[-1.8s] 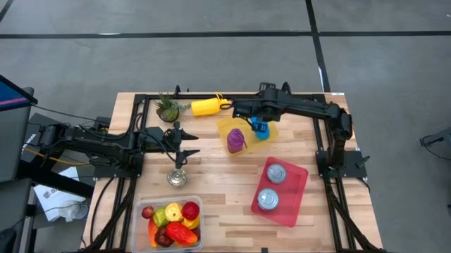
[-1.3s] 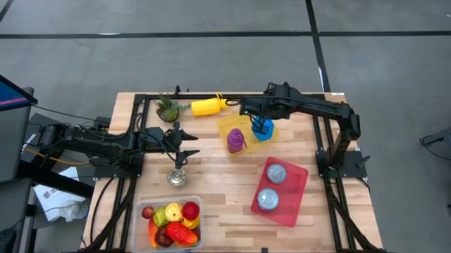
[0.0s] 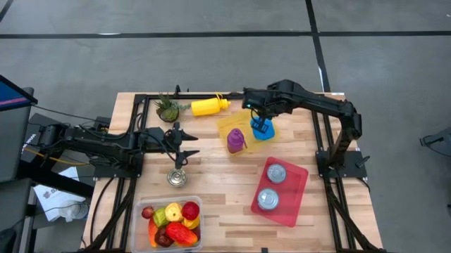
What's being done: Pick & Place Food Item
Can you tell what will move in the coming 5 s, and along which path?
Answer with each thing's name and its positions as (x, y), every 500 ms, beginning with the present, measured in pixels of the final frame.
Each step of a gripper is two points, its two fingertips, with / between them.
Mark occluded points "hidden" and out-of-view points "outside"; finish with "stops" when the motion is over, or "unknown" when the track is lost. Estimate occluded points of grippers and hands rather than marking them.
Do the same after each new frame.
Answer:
robot's right gripper: (265, 109)/(265, 109) (257, 115)/(257, 115) (265, 121)/(265, 121) (275, 122)/(275, 122) (288, 110)/(288, 110) (286, 106)/(286, 106) (277, 97)/(277, 97) (274, 98)/(274, 98) (278, 95)/(278, 95) stops

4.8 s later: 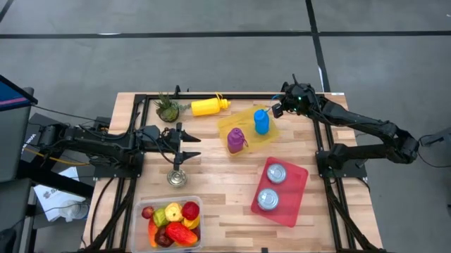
robot's left gripper: (201, 142)/(201, 153) (201, 142)/(201, 153) (201, 142)/(201, 153) (201, 142)/(201, 153) (201, 142)/(201, 153) (201, 142)/(201, 153) (201, 142)/(201, 153) (206, 127)/(208, 137) (201, 95)/(205, 108) (200, 101)/(203, 115) (204, 86)/(209, 99)
robot's right gripper: (278, 96)/(278, 96) (278, 96)/(278, 96) (278, 96)/(278, 96) (279, 96)/(279, 96) (279, 96)/(287, 92) (276, 98)/(286, 93) (265, 97)/(274, 91) (252, 116)/(256, 105) (251, 135)/(253, 124) (255, 141)/(256, 129) (256, 142)/(257, 130)

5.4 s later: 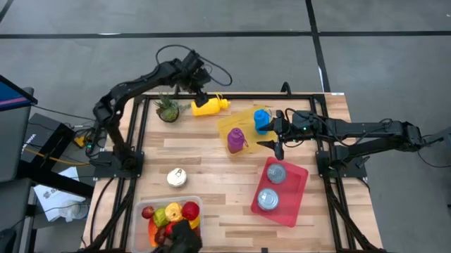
robot's left gripper: (203, 90)/(208, 100) (206, 88)/(210, 98) (205, 79)/(211, 88) (196, 88)/(202, 98) (197, 91)/(203, 103) (200, 86)/(205, 96) (214, 92)/(214, 92) (215, 92)/(215, 92) (220, 99)/(220, 99) (195, 95)/(195, 95) (191, 99)/(191, 99)
robot's right gripper: (257, 142)/(258, 130) (257, 142)/(258, 130) (257, 142)/(258, 130) (257, 142)/(258, 130) (257, 143)/(258, 130) (257, 140)/(258, 128) (256, 138)/(258, 126) (256, 138)/(257, 126) (256, 138)/(257, 126) (255, 136)/(257, 124) (255, 133)/(257, 121)

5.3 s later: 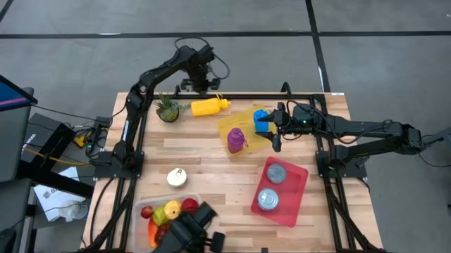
yellow bottle: (209, 106) (209, 106) (209, 106) (209, 106) (209, 106) (209, 106) (209, 106) (209, 106) (207, 110) (202, 117) (194, 125)
clear tub of fruit: (168, 223) (165, 223) (161, 224) (161, 227) (169, 231) (167, 228) (165, 224) (156, 222) (151, 221) (152, 221) (155, 221)
robot's left gripper: (203, 97)/(203, 97) (219, 93)/(219, 93) (211, 95)/(211, 95) (205, 103)/(205, 103) (222, 104)/(222, 104) (216, 100)/(216, 100) (216, 88)/(216, 88) (222, 85)/(222, 85) (216, 94)/(216, 94) (212, 111)/(212, 111) (215, 92)/(215, 92)

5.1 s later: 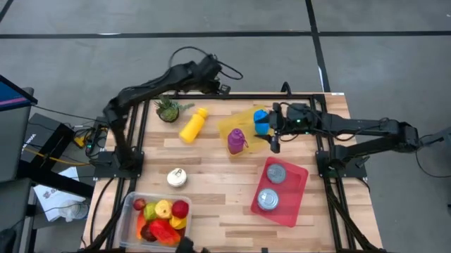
yellow bottle: (193, 126) (199, 129) (205, 132) (205, 133) (201, 132) (197, 129) (194, 126) (193, 126) (198, 128) stops
robot's left gripper: (216, 88)/(216, 88) (201, 94)/(201, 94) (179, 107)/(185, 116) (166, 109)/(173, 123) (164, 114)/(170, 127) (165, 113)/(171, 126) (170, 117)/(176, 128) (173, 121)/(180, 133) (185, 118)/(193, 129) (189, 116)/(199, 128) (192, 115)/(204, 125)
robot's right gripper: (255, 134)/(256, 122) (237, 138)/(236, 125) (216, 138)/(213, 126) (210, 137)/(203, 123) (206, 136)/(198, 124) (191, 129)/(187, 115) (162, 160)/(156, 141) (171, 151)/(173, 131) (239, 150)/(245, 132) (256, 156)/(261, 140) (257, 159)/(261, 143)

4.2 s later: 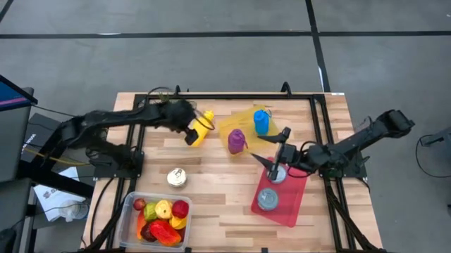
yellow bottle: (201, 129) (198, 129) (195, 128) (192, 127) (192, 124) (192, 121) (195, 117) (200, 112) (204, 111) (207, 115) (208, 117)
robot's left gripper: (189, 124)/(197, 134) (192, 115)/(203, 125) (191, 115)/(203, 125) (186, 119)/(198, 130) (189, 124)/(199, 133) (191, 120)/(196, 124) (198, 105)/(203, 109) (205, 108)/(209, 114) (205, 110)/(208, 116) (209, 114)/(211, 121) (212, 117)/(214, 124)
robot's right gripper: (251, 153)/(257, 136) (257, 159)/(261, 142) (257, 159)/(261, 143) (257, 159)/(261, 142) (256, 160)/(261, 143) (257, 160)/(261, 143) (254, 148)/(259, 132) (240, 116)/(243, 99) (220, 98)/(221, 85) (220, 101)/(219, 87) (221, 108)/(219, 95)

